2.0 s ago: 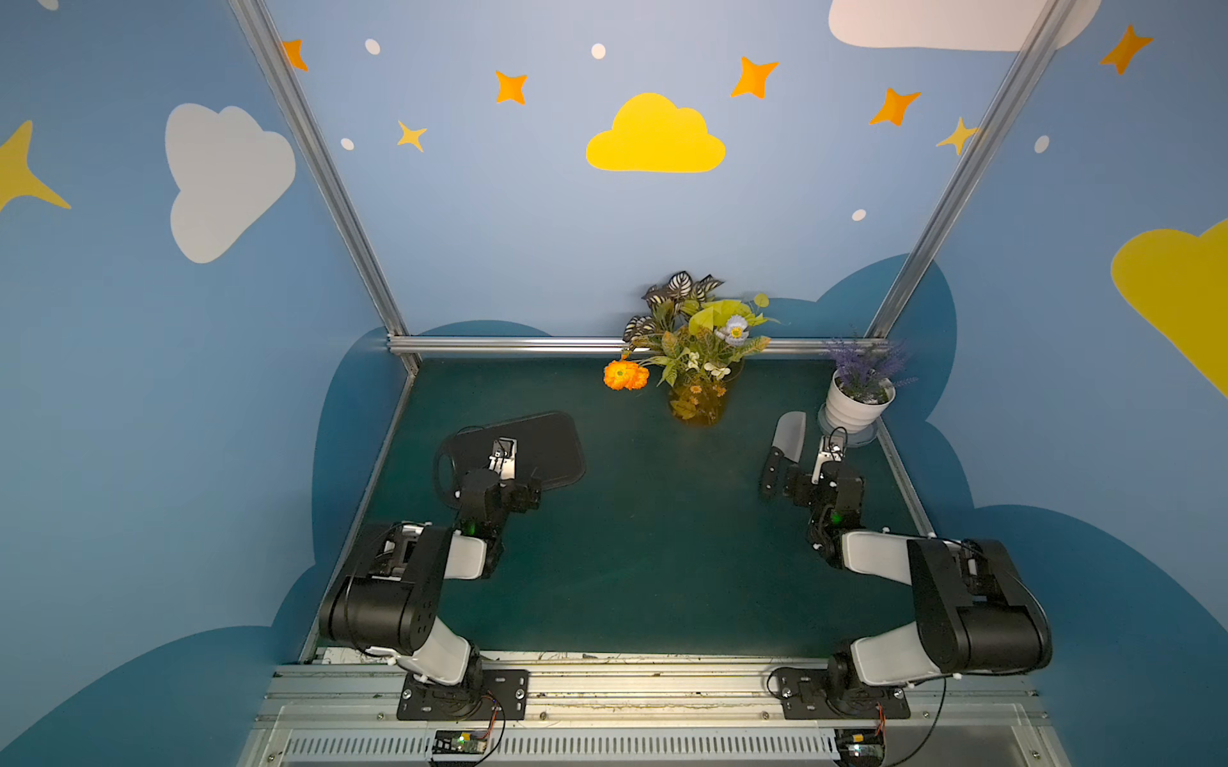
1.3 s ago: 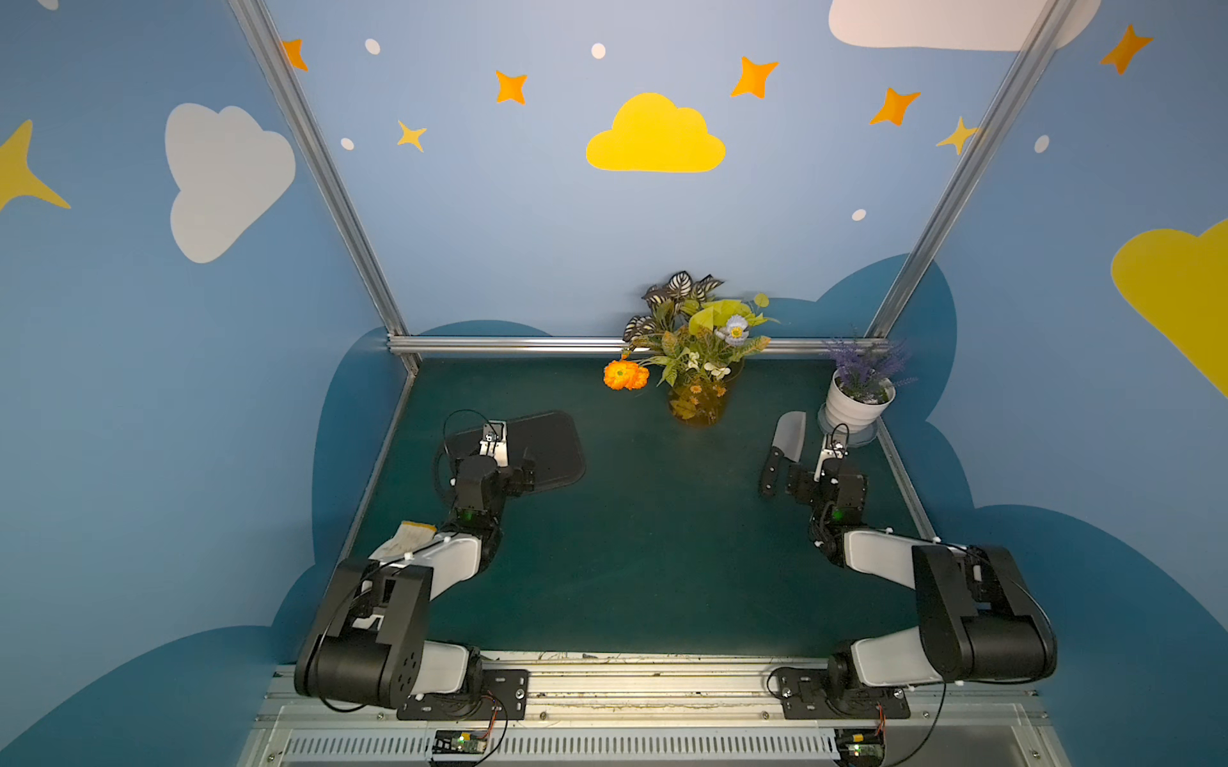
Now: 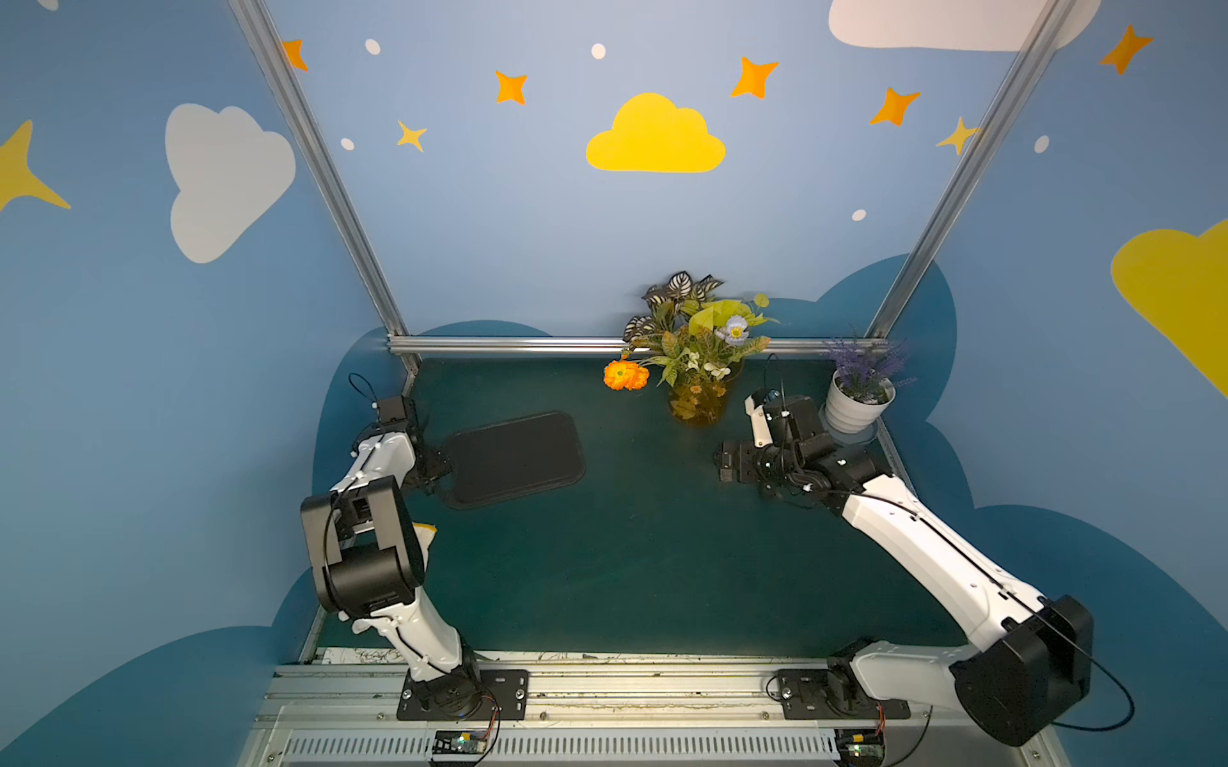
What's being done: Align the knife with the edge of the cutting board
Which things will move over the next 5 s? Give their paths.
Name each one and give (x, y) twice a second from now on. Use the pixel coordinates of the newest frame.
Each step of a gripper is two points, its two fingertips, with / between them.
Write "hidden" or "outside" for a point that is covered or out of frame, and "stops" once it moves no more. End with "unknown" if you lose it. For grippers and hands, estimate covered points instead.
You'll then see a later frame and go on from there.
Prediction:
left gripper: (447, 470)/(436, 479) (450, 470)/(439, 479) (454, 471)/(442, 481) (458, 470)/(446, 480) (475, 470)/(461, 476) (480, 474)/(464, 480) (478, 457)/(461, 464) (485, 424)/(466, 432) (503, 401)/(483, 408) (530, 405)/(510, 412) (531, 408)/(512, 416)
right gripper: (721, 472)/(735, 474) (725, 483)/(738, 485) (728, 485)/(742, 487) (729, 487)/(743, 489) (709, 487)/(723, 487) (622, 470)/(637, 466) (585, 460)/(600, 456) stops

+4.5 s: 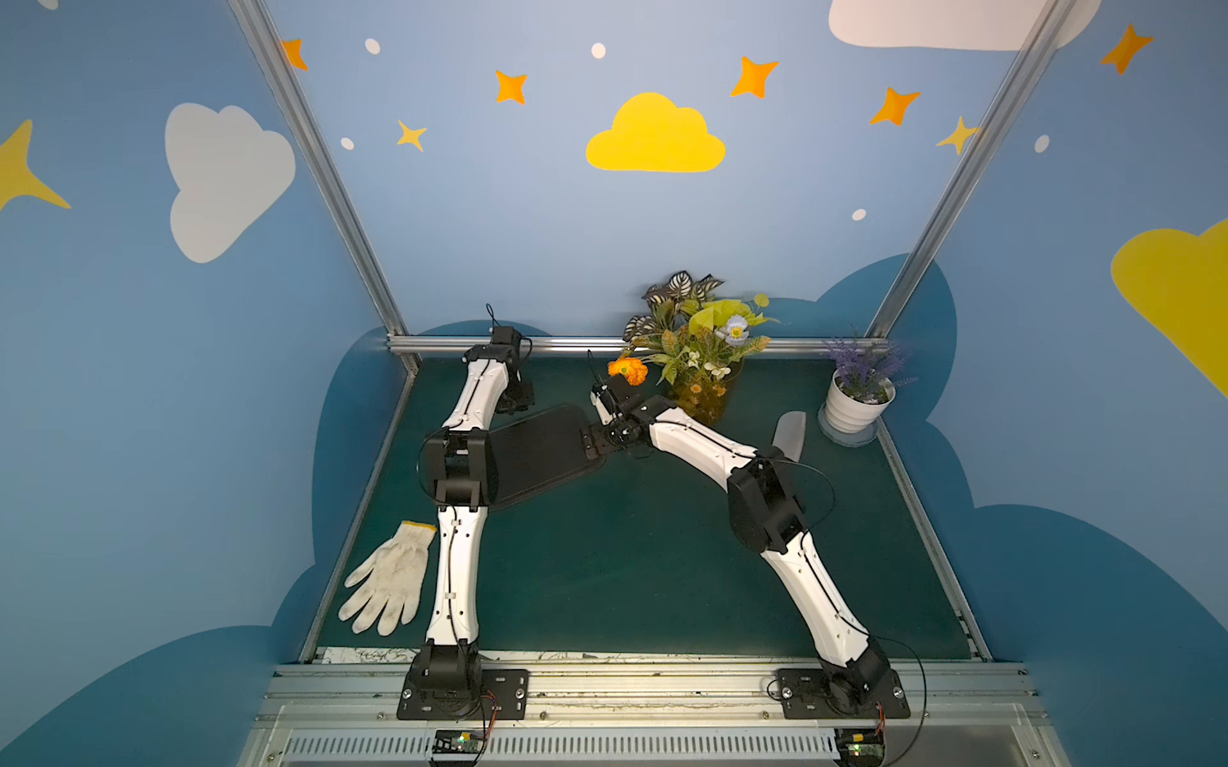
black cutting board: (530, 456) (530, 456) (530, 456) (533, 466) (535, 490) (532, 509) (530, 512) (530, 512) (530, 512) (537, 513) (558, 516)
left gripper: (530, 405)/(510, 412) (531, 408)/(512, 416) (530, 408)/(511, 416) (542, 415)/(522, 421) (557, 436)/(529, 442) (545, 446)/(509, 455) (503, 456)/(471, 470) (456, 478)/(431, 497) (458, 485)/(431, 504) (474, 484)/(445, 505) (496, 490)/(462, 509)
right gripper: (589, 454)/(604, 451) (584, 456)/(599, 453) (582, 456)/(597, 453) (584, 458)/(601, 455) (594, 478)/(613, 473) (602, 502)/(622, 496) (600, 513)/(622, 508) (595, 521)/(620, 517) stops

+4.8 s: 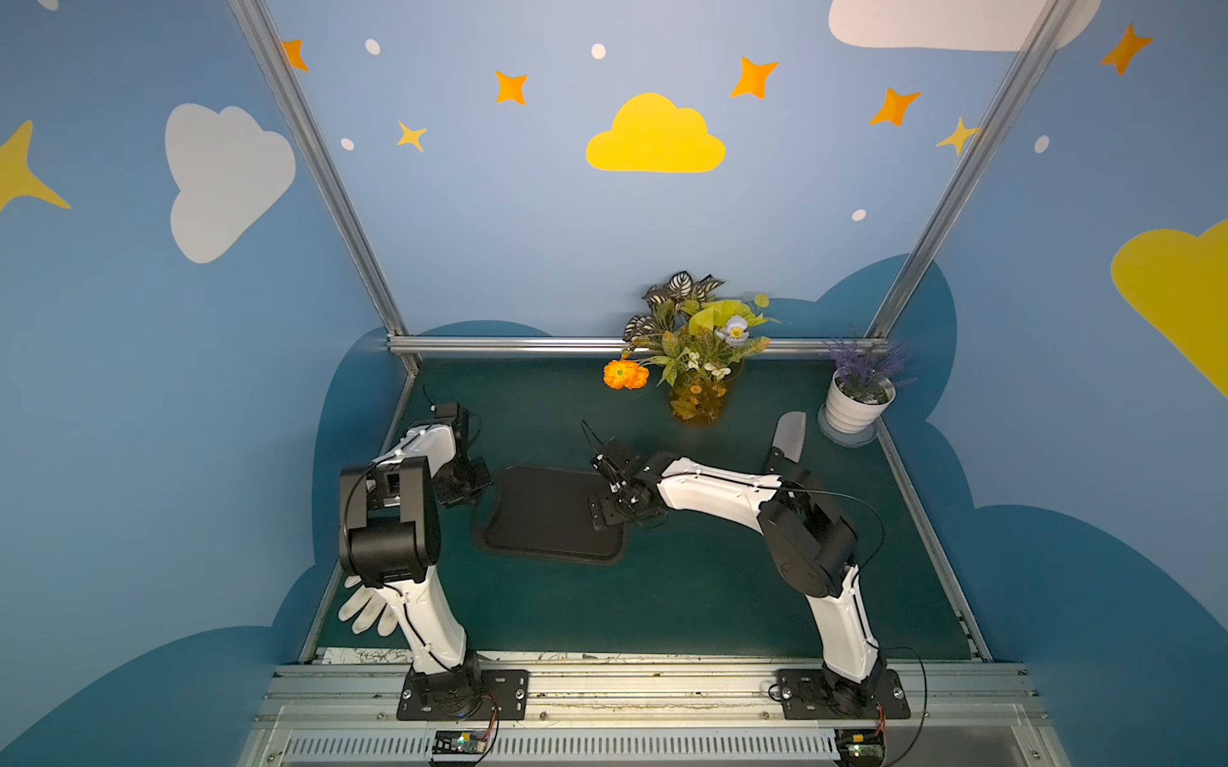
black cutting board: (549, 514) (573, 519) (608, 523) (626, 522) (629, 522) (635, 516) (641, 510) (647, 504) stops
left gripper: (487, 485)/(457, 506) (508, 498)/(471, 514) (541, 512)/(504, 526) (566, 510)/(528, 522) (578, 504)/(540, 515) (588, 495)/(549, 505) (597, 488)/(555, 498) (605, 481)/(564, 490) stops
right gripper: (595, 523)/(620, 520) (614, 523)/(639, 520) (645, 516)/(673, 514) (664, 510)/(694, 509) (669, 506)/(701, 507) (674, 502)/(708, 504) (680, 498)/(714, 502) (686, 495)/(722, 499) stops

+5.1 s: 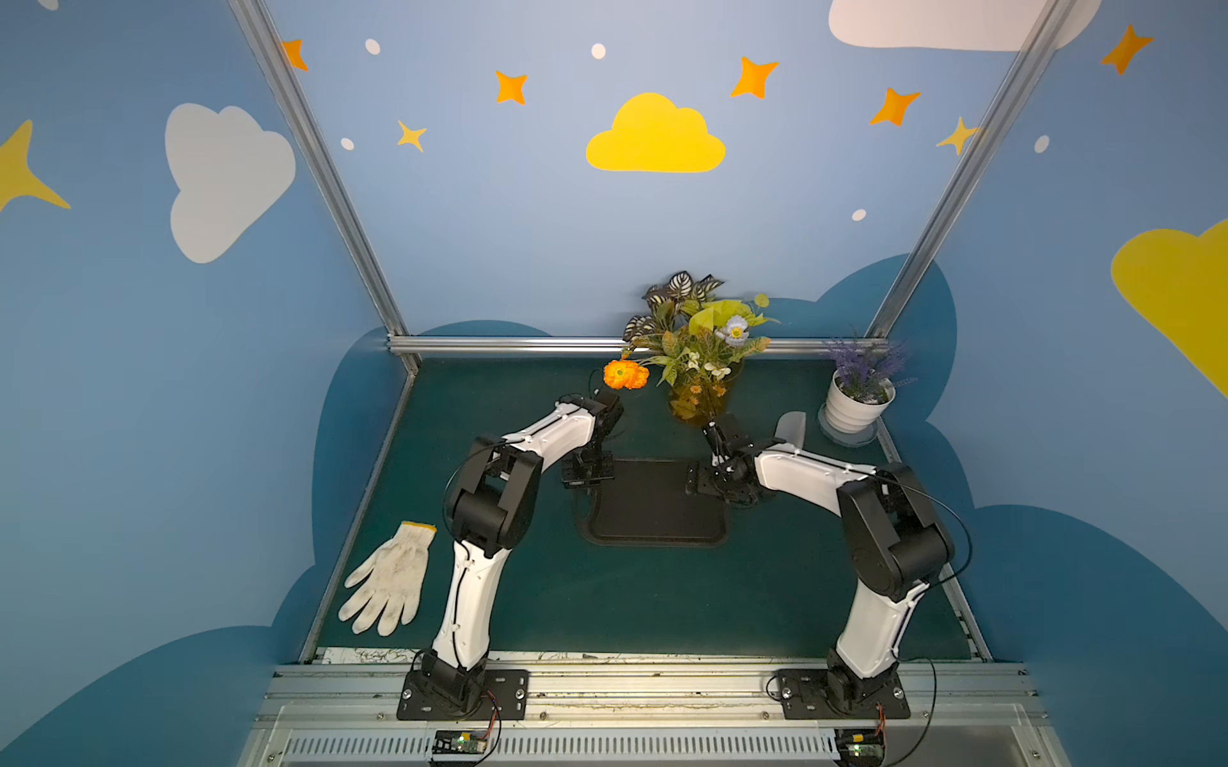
left gripper: (610, 477)/(570, 487) (610, 479)/(570, 487) (610, 479)/(570, 487) (611, 479)/(571, 487) (612, 479)/(573, 487) (619, 476)/(582, 484) (624, 469)/(587, 478) (632, 457)/(599, 464) (633, 448)/(610, 453) (629, 442)/(611, 444) (620, 447)/(604, 447)

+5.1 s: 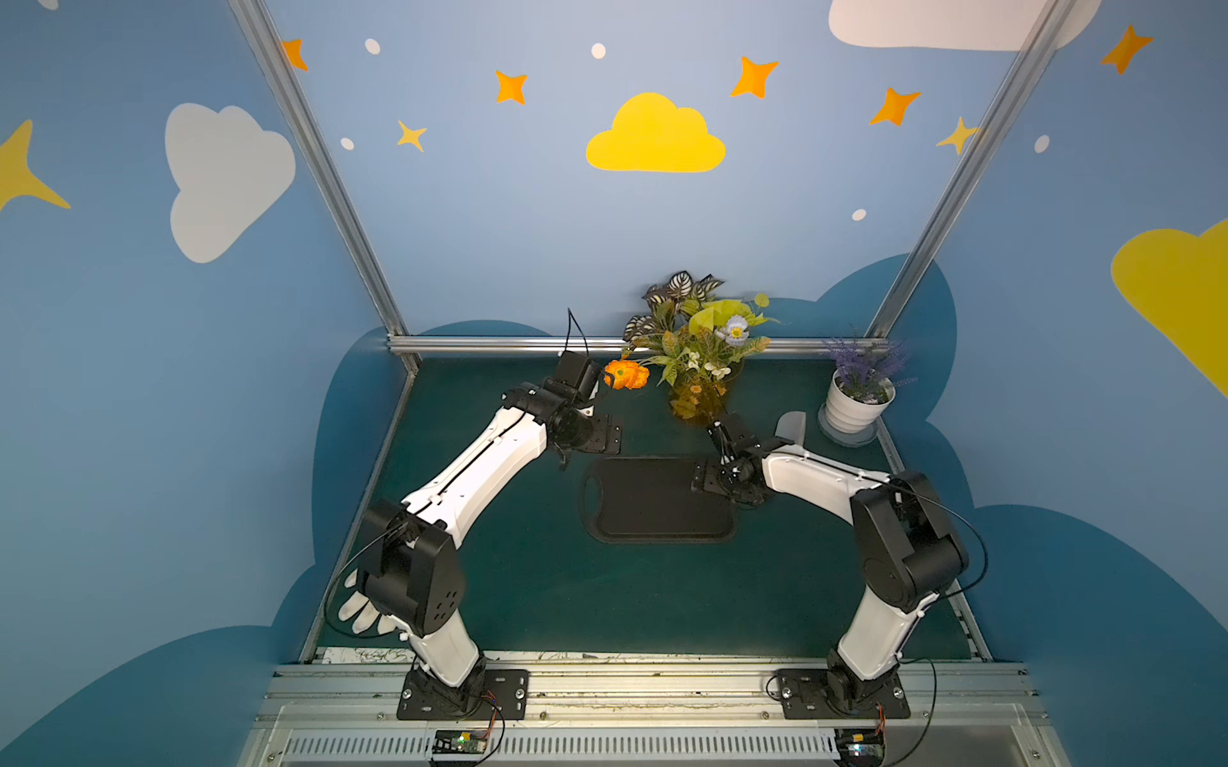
left gripper: (618, 449)/(602, 449) (616, 463)/(601, 461) (626, 471)/(611, 469) (636, 476)/(621, 474) (642, 479)/(627, 477) (644, 479)/(628, 477) (645, 479)/(629, 477) (643, 479)/(628, 477) (642, 479)/(627, 477) (638, 475)/(623, 474) (629, 468)/(614, 468)
right gripper: (697, 487)/(737, 499) (715, 475)/(750, 487) (742, 461)/(776, 477) (755, 449)/(789, 468) (754, 448)/(791, 466) (755, 450)/(791, 465) (756, 451)/(790, 464) (762, 453)/(785, 462) (766, 454)/(782, 460) (767, 457)/(782, 463) (771, 468)/(787, 472)

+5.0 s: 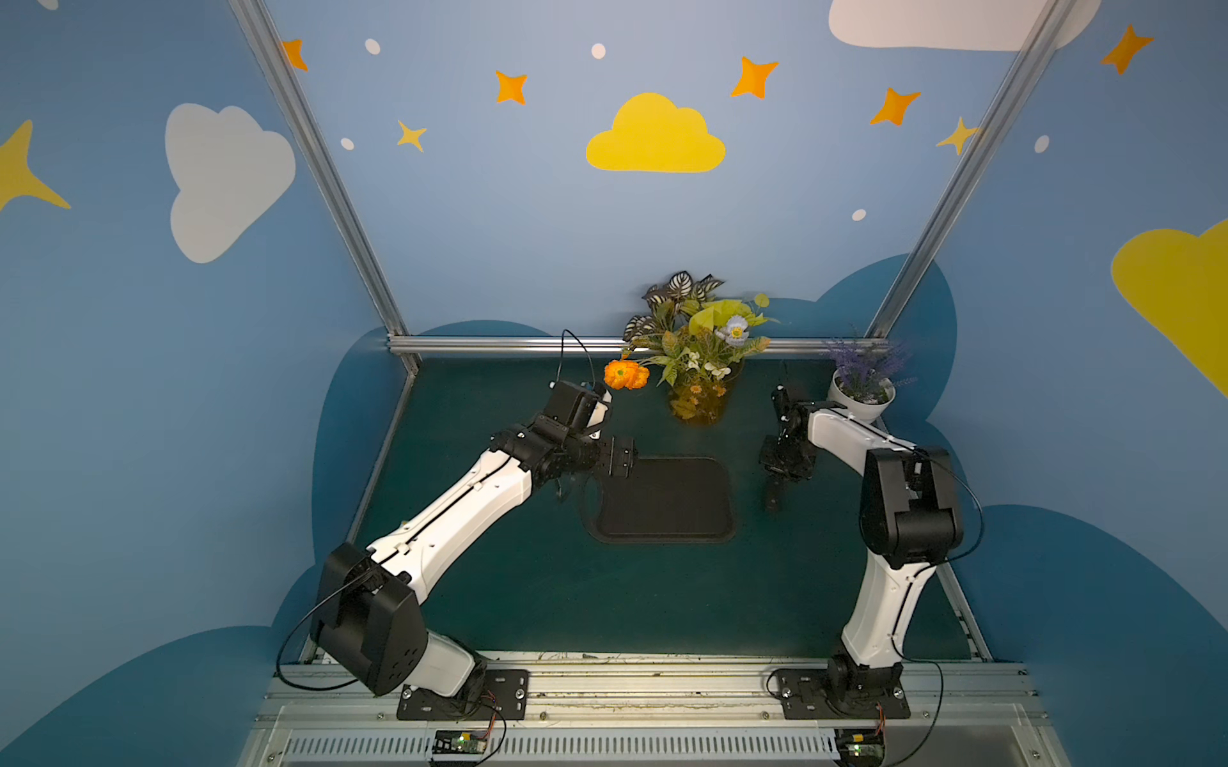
knife with black handle: (781, 464) (777, 467) (769, 474) (764, 487) (749, 499) (730, 509) (715, 517) (709, 523) stops
right gripper: (771, 468)/(787, 472) (768, 471)/(783, 474) (760, 477)/(775, 479) (756, 491)/(772, 493) (741, 503)/(756, 504) (723, 512)/(738, 512) (708, 521)/(723, 521) (702, 527)/(717, 527) stops

